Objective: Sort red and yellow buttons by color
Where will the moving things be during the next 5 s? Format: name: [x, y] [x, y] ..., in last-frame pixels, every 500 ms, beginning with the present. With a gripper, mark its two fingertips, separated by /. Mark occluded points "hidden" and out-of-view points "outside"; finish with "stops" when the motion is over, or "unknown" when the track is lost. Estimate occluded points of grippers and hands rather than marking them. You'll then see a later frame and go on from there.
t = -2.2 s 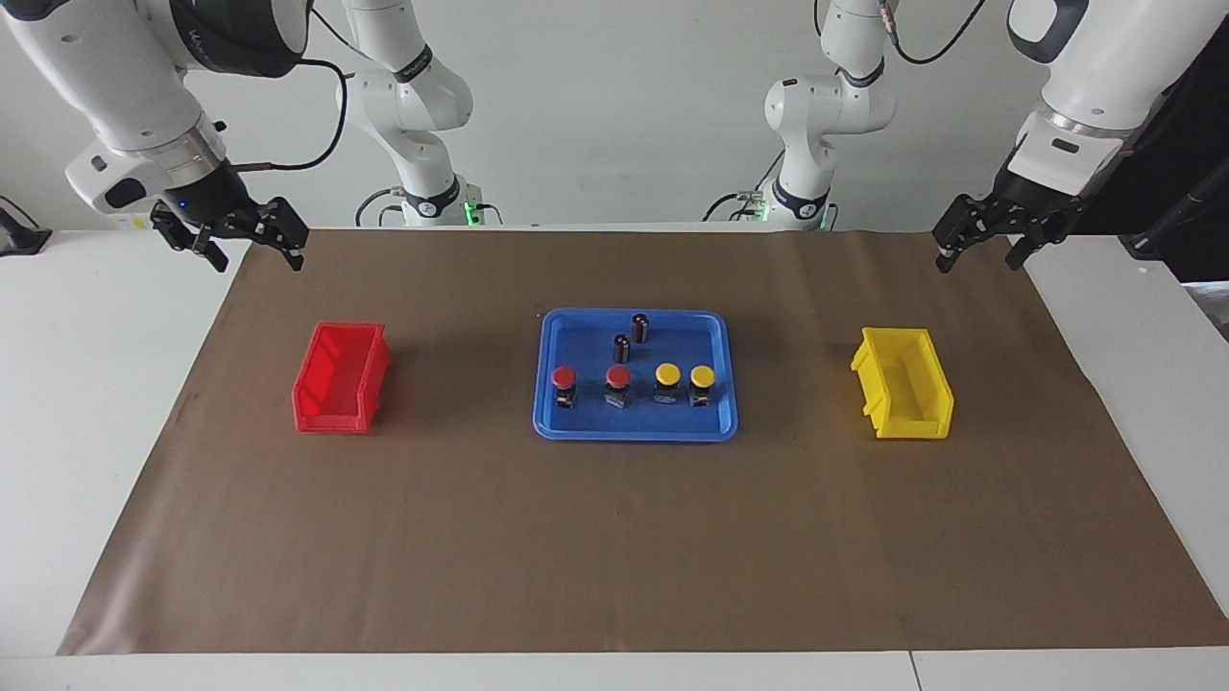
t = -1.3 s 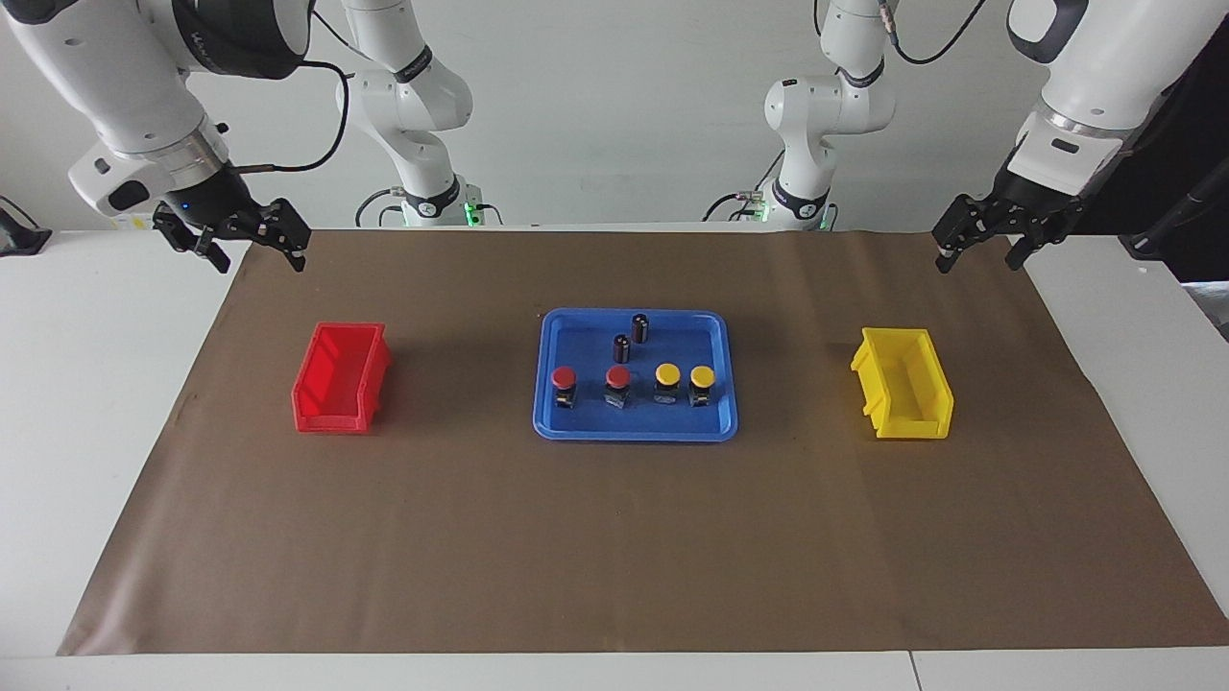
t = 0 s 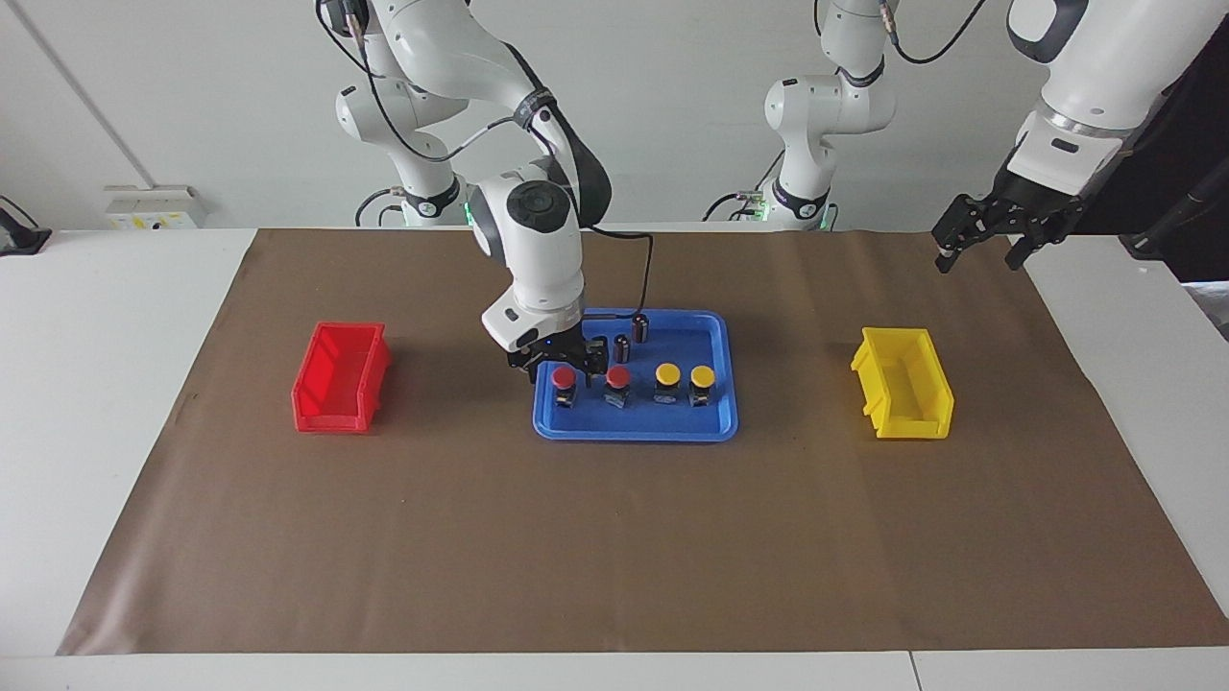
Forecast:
red push button: [563, 386] [563, 386] [563, 386] [486, 363] [405, 355] [338, 357] stops
yellow push button: [701, 386] [701, 386] [701, 386] [701, 386] [701, 386] [701, 386] [701, 386] [709, 382] [790, 356] [867, 356] [905, 361]
robot's left gripper: [946, 268]/[1011, 264] [947, 268]/[1011, 264] [947, 268]/[1011, 264] [885, 310]/[945, 307] [717, 360]/[760, 359] [686, 369]/[726, 370] [686, 376]/[725, 376] [693, 383]/[716, 383] [779, 350]/[804, 349] [911, 346]/[936, 347] [897, 357]/[920, 359]
robot's right gripper: [535, 380]/[587, 385] [543, 380]/[587, 383] [546, 382]/[580, 383] [508, 364]/[533, 365] [307, 342]/[334, 339] [316, 356]/[341, 351] [325, 353]/[348, 349] [324, 353]/[358, 346] [330, 350]/[379, 340] [560, 345]/[609, 343] [600, 375]/[645, 375]

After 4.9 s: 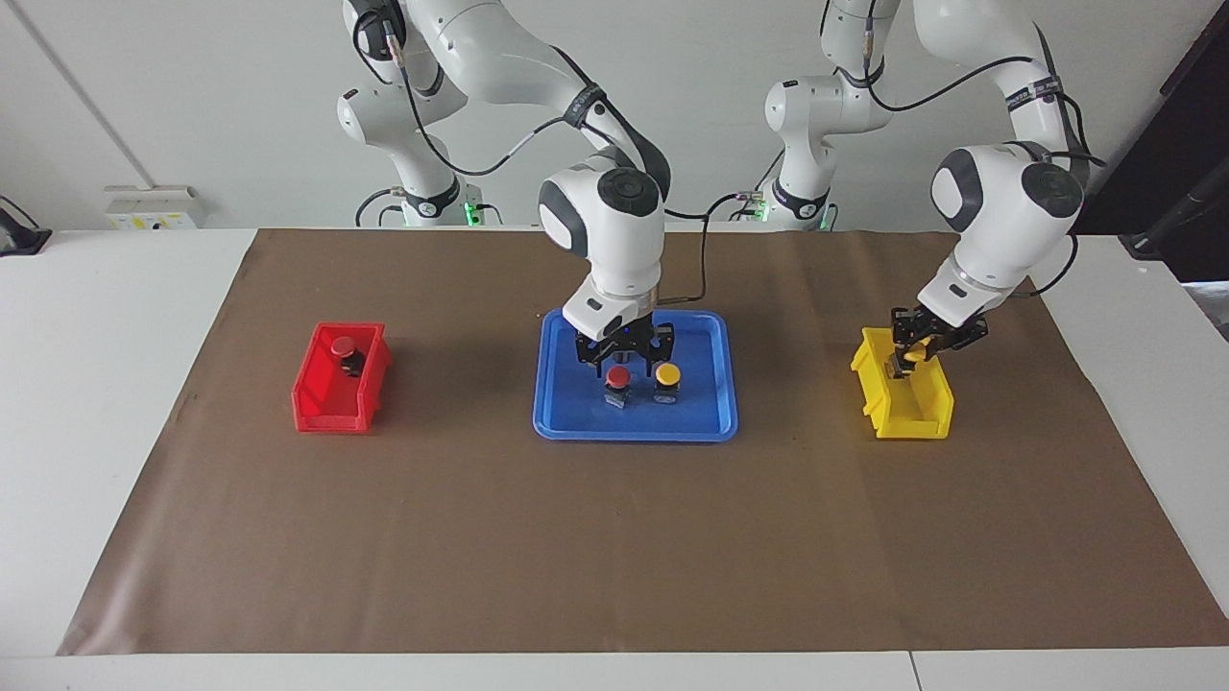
red push button: [616, 386] [616, 386] [595, 383] [485, 372] [314, 372] [330, 384] [336, 390] stops
yellow push button: [666, 382] [666, 382] [666, 382] [666, 382] [666, 382] [666, 382] [678, 382] [748, 385] [916, 395] [934, 400] [919, 397]
robot's left gripper: [901, 355]/[924, 357] [888, 364]/[915, 367] [919, 327]/[971, 332] [944, 269]/[1014, 274] [685, 366]/[742, 364] [640, 380]/[692, 378] [657, 386]/[684, 384] [733, 388]/[757, 384] [932, 396]/[959, 395] [923, 406]/[948, 406] [916, 397]/[940, 396]
robot's right gripper: [601, 375]/[646, 374] [599, 380]/[638, 379] [604, 383]/[628, 382] [435, 359]/[463, 357] [291, 371]/[319, 366] [313, 381]/[339, 375] [319, 386]/[344, 381] [304, 383]/[352, 373] [241, 310]/[310, 298] [213, 269]/[286, 261] [214, 273]/[286, 266]

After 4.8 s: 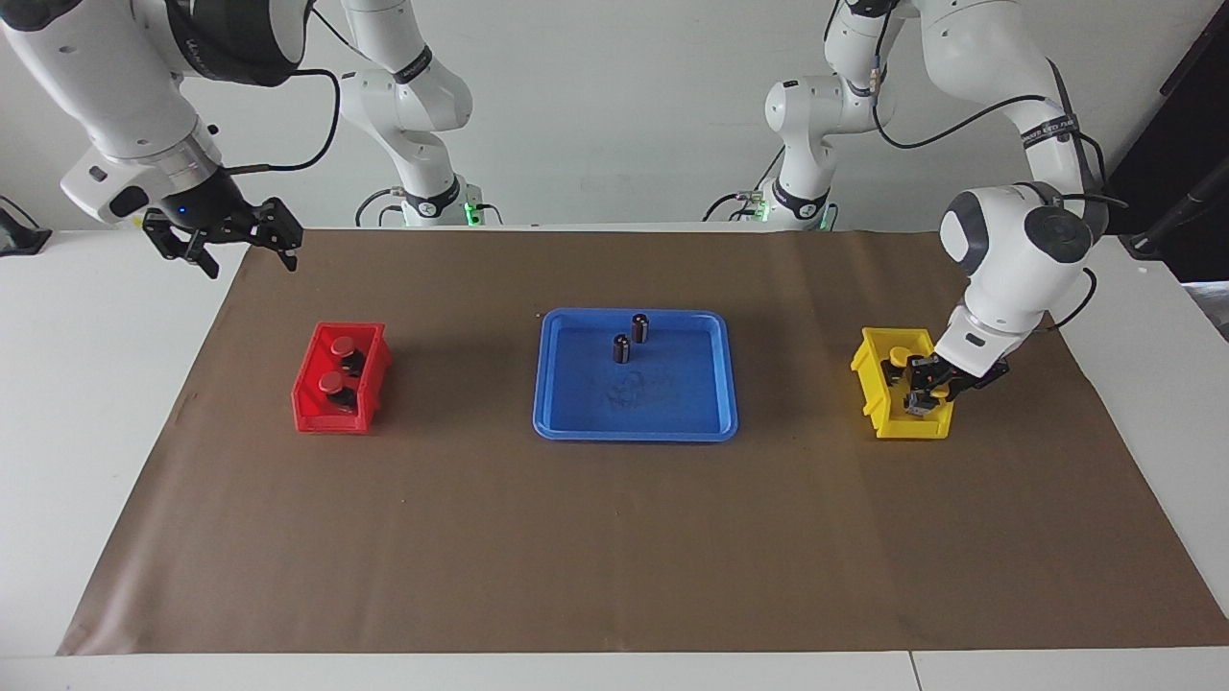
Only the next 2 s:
robot's left gripper: [922, 398]/[946, 398] [905, 400]/[929, 400] [903, 399]/[954, 398] [934, 349]/[998, 350] [949, 305]/[1017, 307]

